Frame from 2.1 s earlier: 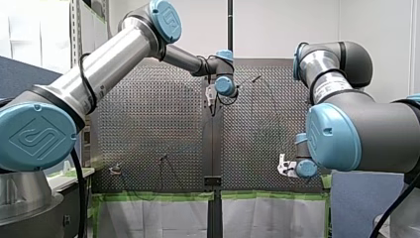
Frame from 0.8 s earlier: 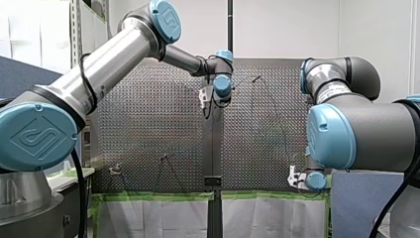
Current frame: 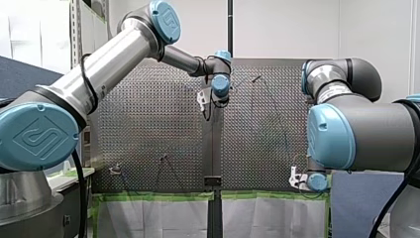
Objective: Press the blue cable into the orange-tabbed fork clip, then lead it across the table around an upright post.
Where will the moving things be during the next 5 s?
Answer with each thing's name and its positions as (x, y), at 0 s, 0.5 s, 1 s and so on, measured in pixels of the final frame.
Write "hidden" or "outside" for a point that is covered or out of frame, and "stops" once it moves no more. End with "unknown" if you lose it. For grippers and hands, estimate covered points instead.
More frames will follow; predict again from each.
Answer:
robot's left gripper: (223, 98) (224, 100) (223, 100) (223, 98) (225, 95) (232, 85) (240, 75) (241, 72) (240, 72) (237, 73) (236, 76)

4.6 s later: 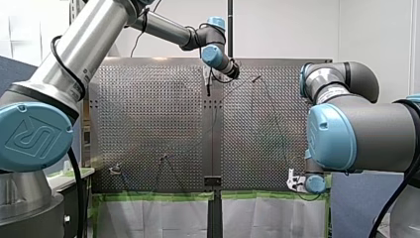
robot's left gripper: (237, 73) (236, 76) (232, 71) (231, 82) (230, 93) (227, 103) (222, 113) (214, 122) (201, 138) (184, 151) (181, 147)

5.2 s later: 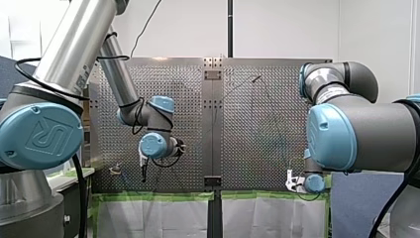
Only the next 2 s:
robot's left gripper: (180, 148) (171, 152) stops

